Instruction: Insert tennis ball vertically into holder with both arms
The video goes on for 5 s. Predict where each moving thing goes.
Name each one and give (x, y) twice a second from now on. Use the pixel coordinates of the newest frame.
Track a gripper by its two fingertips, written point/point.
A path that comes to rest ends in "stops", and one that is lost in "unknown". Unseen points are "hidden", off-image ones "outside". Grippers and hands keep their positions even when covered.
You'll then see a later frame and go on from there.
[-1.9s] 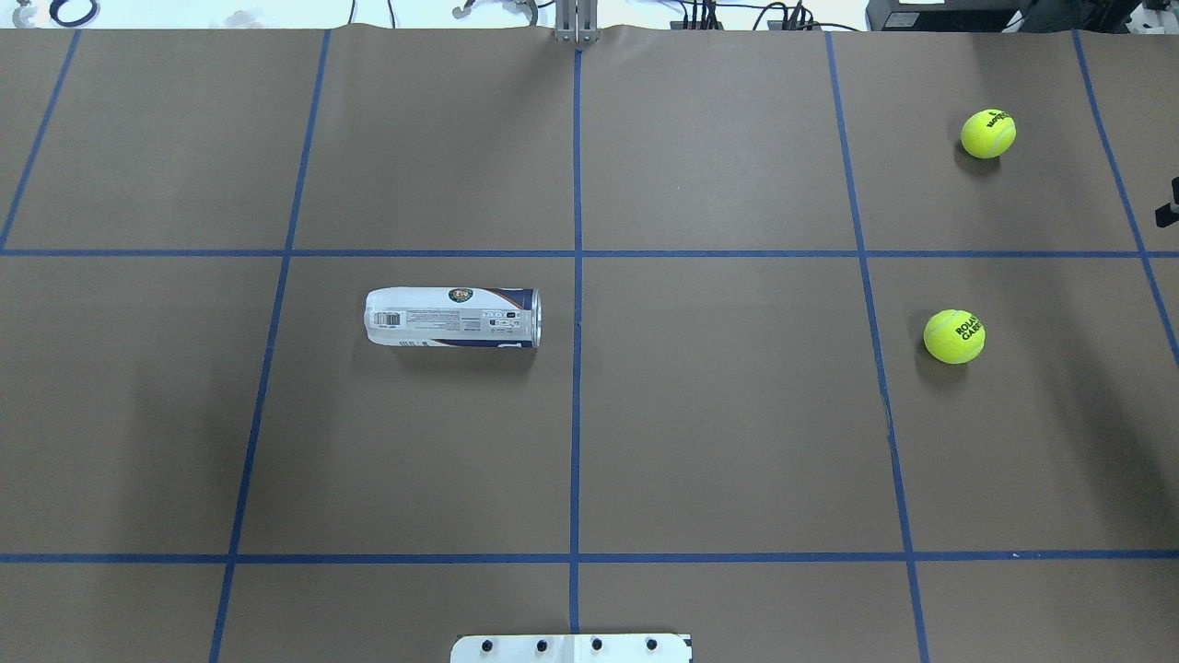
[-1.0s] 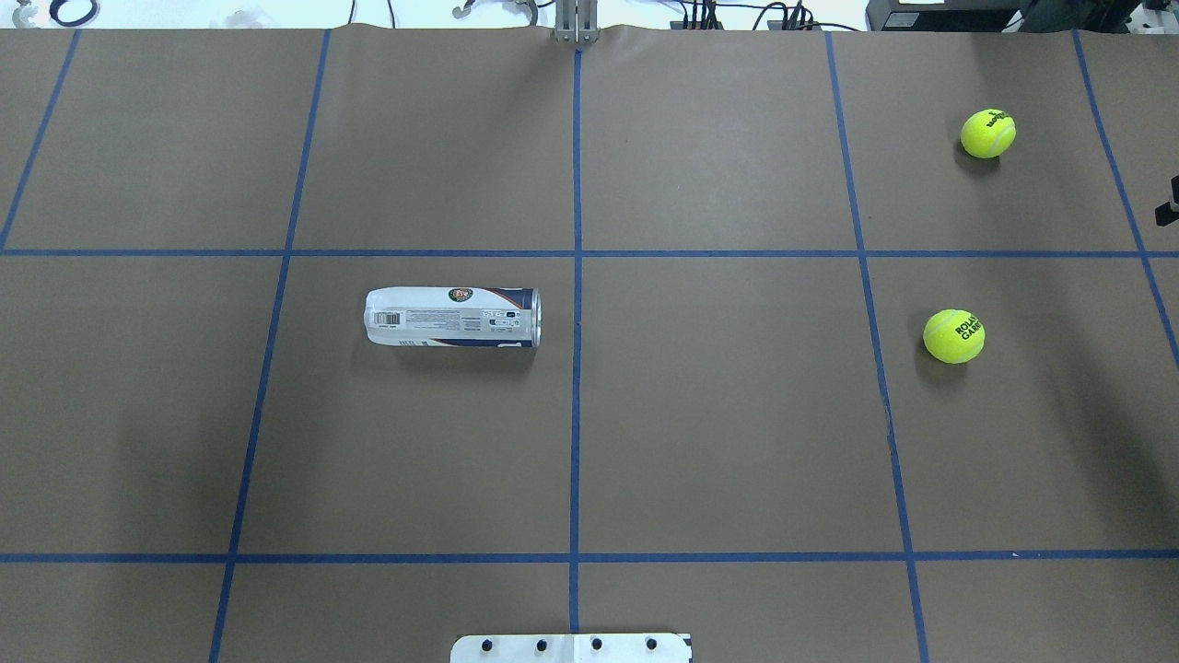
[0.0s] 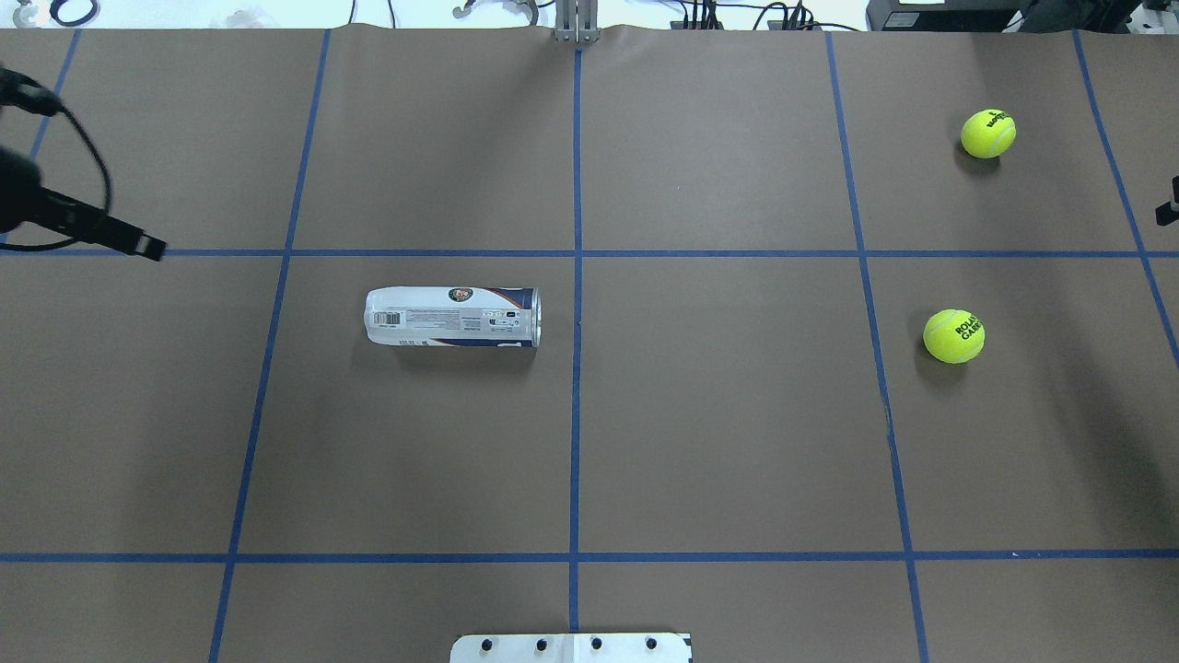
robot's left gripper: (129, 232)/(182, 256) (324, 226)/(368, 273) (428, 238)/(459, 300) (484, 249)/(504, 315) (489, 258)/(503, 307) (505, 256)/(520, 322) (520, 274)/(527, 341) (531, 277)/(534, 344) stops
robot's right gripper: (1161, 220)/outside (1162, 221)/outside (1162, 222)/outside (1162, 224)/outside (1162, 224)/outside (1162, 226)/outside (1166, 235)/outside stops

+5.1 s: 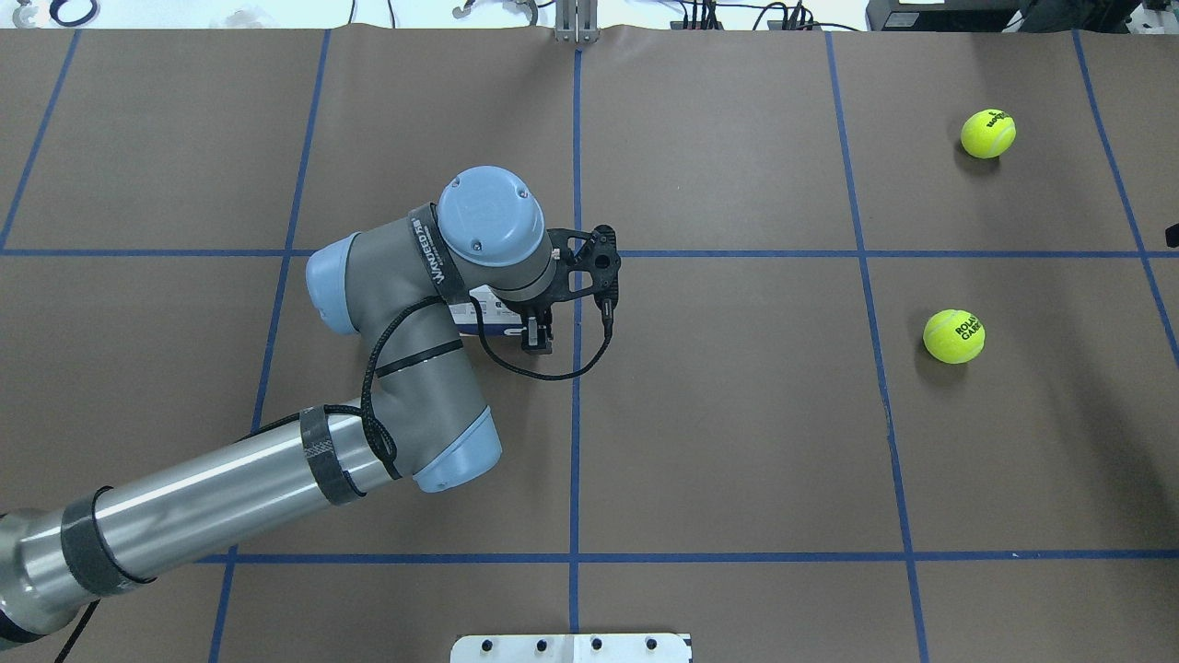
clear tennis ball can: (461, 308) (506, 284) (536, 275) (565, 267) (593, 259) (594, 281) (591, 290) (588, 294) (585, 298) stops
robot's left gripper: (541, 281)/(542, 336) (578, 233)/(588, 293) (623, 182)/(653, 242) (606, 142)/(646, 200) (580, 183)/(621, 234) (575, 223)/(615, 273) (570, 231)/(610, 280) (567, 234)/(607, 284) (565, 237)/(605, 287) stops
robot's right gripper: (1171, 241)/outside (1169, 238)/outside (1162, 228)/outside (1142, 217)/outside (1115, 210)/outside (1065, 208)/(1134, 222) (1048, 211)/(1117, 226) (1044, 213)/(1113, 229) (1040, 217)/(1109, 233) (1027, 229)/(1096, 243) (975, 290)/(1046, 293)

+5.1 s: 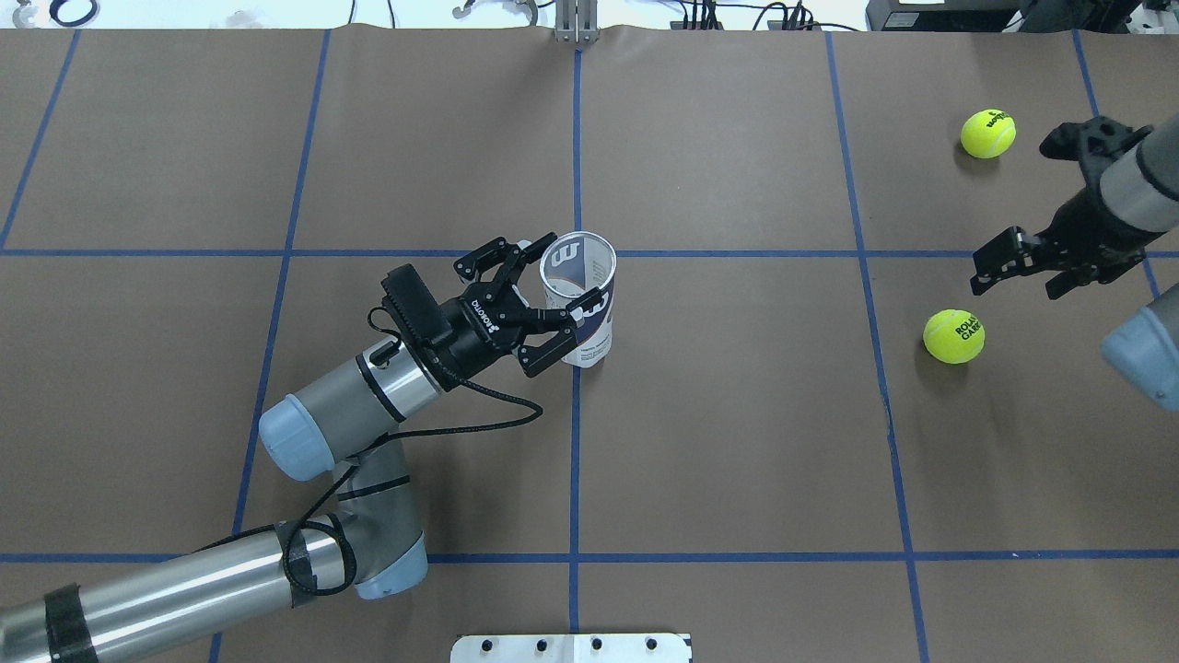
yellow Roland Garros tennis ball: (954, 335) (954, 335) (954, 335) (954, 335) (951, 334) (940, 330) (878, 287) (779, 223) (694, 181) (624, 190) (586, 220)
robot's right gripper: (967, 302)/(1038, 302) (938, 341)/(1009, 337) (931, 343)/(1002, 339) (916, 335)/(985, 331) (918, 335)/(982, 331) (910, 326)/(959, 326) (847, 275)/(897, 283) (749, 208)/(800, 229) (668, 162)/(721, 192) (595, 166)/(650, 199) (555, 203)/(610, 234)

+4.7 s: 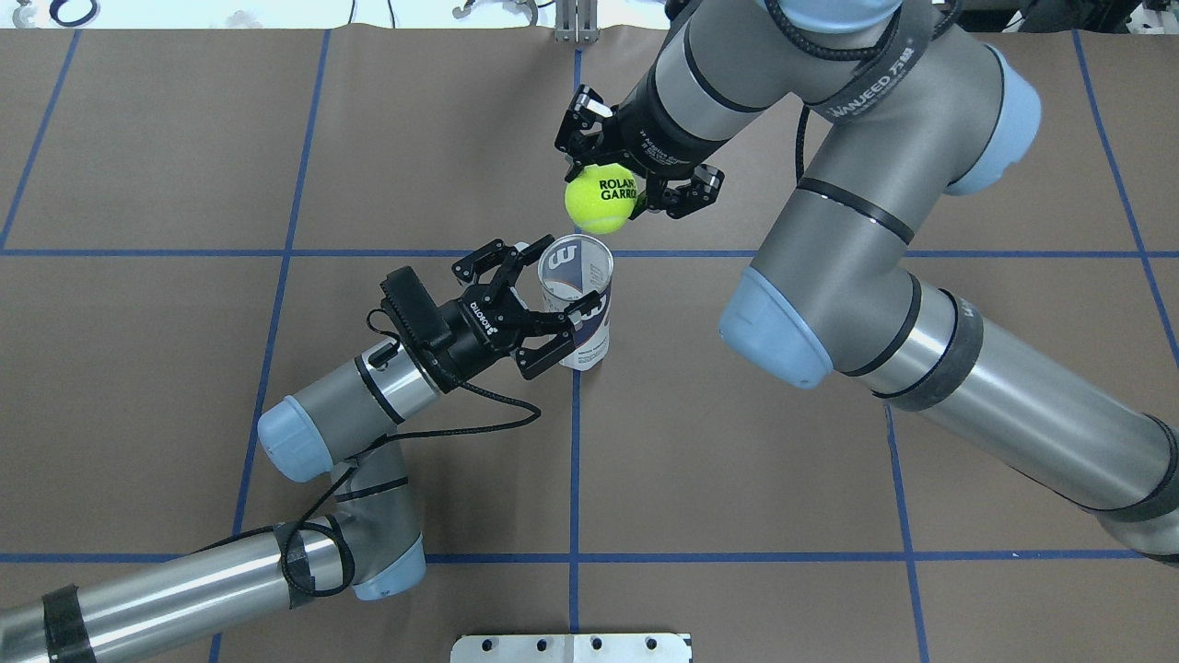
yellow Roland Garros tennis ball: (601, 197) (579, 232) (577, 252) (575, 267) (575, 283) (575, 300) (576, 333) stops
robot's right gripper: (576, 178)/(630, 210) (550, 214)/(606, 245) (549, 232)/(605, 263) (544, 230)/(622, 272) (551, 233)/(628, 274) (598, 223)/(672, 265) (747, 157)/(819, 190) (955, 99)/(1026, 117) (1004, 83)/(1067, 103) (969, 105)/(1027, 127) (966, 122)/(1023, 141)

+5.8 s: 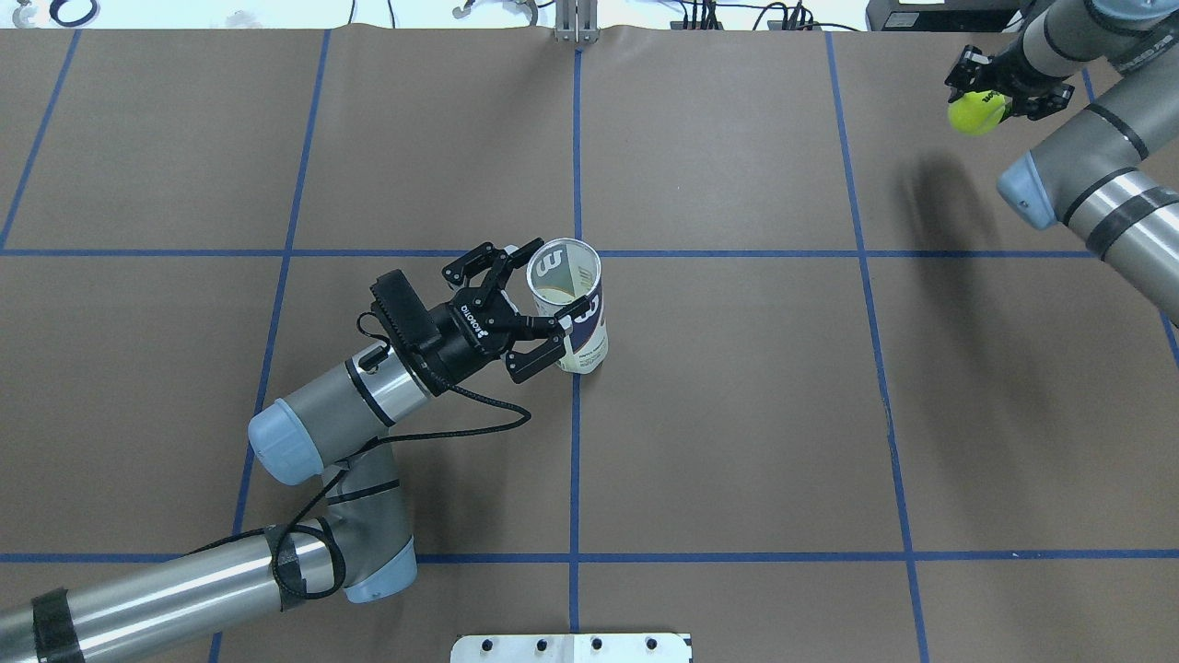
yellow Wilson tennis ball: (976, 109) (877, 154) (777, 199) (680, 247) (643, 264) (592, 267) (584, 279) (581, 297) (582, 313) stops
robot's left gripper: (546, 245)/(588, 299) (550, 248)/(592, 302) (554, 252)/(597, 307) (560, 257)/(603, 314) (559, 258)/(603, 314) (559, 258)/(602, 314) (560, 258)/(603, 315) (560, 259)/(603, 315) (559, 257)/(603, 314) (518, 250)/(563, 314) (399, 198)/(449, 247)
robot's right gripper: (954, 99)/(997, 116) (875, 100)/(923, 132) (744, 180)/(793, 223) (656, 221)/(708, 265) (599, 247)/(652, 287) (570, 245)/(623, 283) (562, 243)/(614, 280) (554, 236)/(626, 286) (561, 230)/(634, 282) (629, 211)/(701, 259) (759, 200)/(834, 230)

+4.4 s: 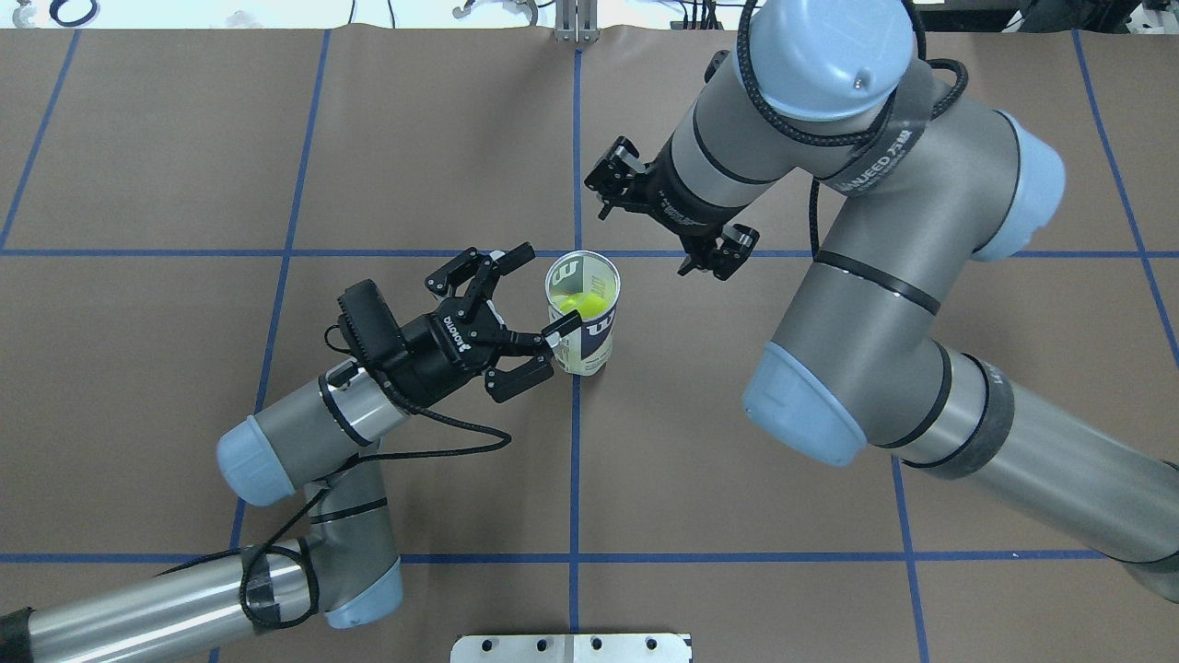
robot's left gripper: (534, 250)/(580, 313) (420, 215)/(470, 269) (291, 124)/(353, 159) (198, 42)/(269, 58) (121, 61)/(189, 56) outside/(61, 131) outside outside outside outside outside
robot's right gripper: (609, 216)/(681, 266) (728, 204)/(802, 238) (881, 190)/(959, 206) (956, 179)/(1033, 190) (1033, 172)/(1105, 184) (1133, 197)/outside outside outside outside stops

